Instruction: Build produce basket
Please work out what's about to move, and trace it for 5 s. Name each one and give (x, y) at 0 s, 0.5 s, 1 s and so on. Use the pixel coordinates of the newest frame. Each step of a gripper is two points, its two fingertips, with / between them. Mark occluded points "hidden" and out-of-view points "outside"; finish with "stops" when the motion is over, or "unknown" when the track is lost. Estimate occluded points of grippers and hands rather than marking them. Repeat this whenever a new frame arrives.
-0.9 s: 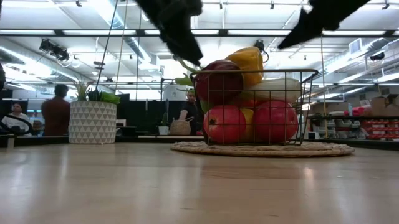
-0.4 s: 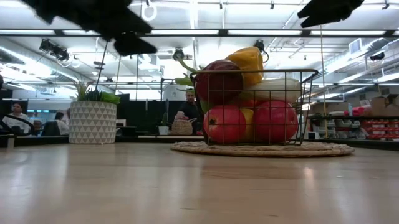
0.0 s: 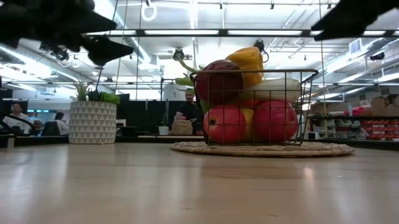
robot's left gripper: (135, 50)/(119, 28) (119, 44)/(92, 18) (112, 49)/(83, 26) (113, 60)/(90, 40) (114, 58)/(90, 40) (113, 61)/(91, 38) (113, 60)/(91, 37) (113, 60)/(91, 37) (111, 61)/(96, 48) (103, 61)/(103, 61) (104, 64)/(104, 64)
robot's right gripper: (311, 28)/(314, 37) (319, 48)/(318, 55) (327, 42)/(320, 51) (344, 29)/(326, 38) (313, 53)/(309, 56) (301, 77)/(300, 78) (299, 79)/(299, 79) (302, 79)/(302, 79) (302, 82)/(302, 82) stops

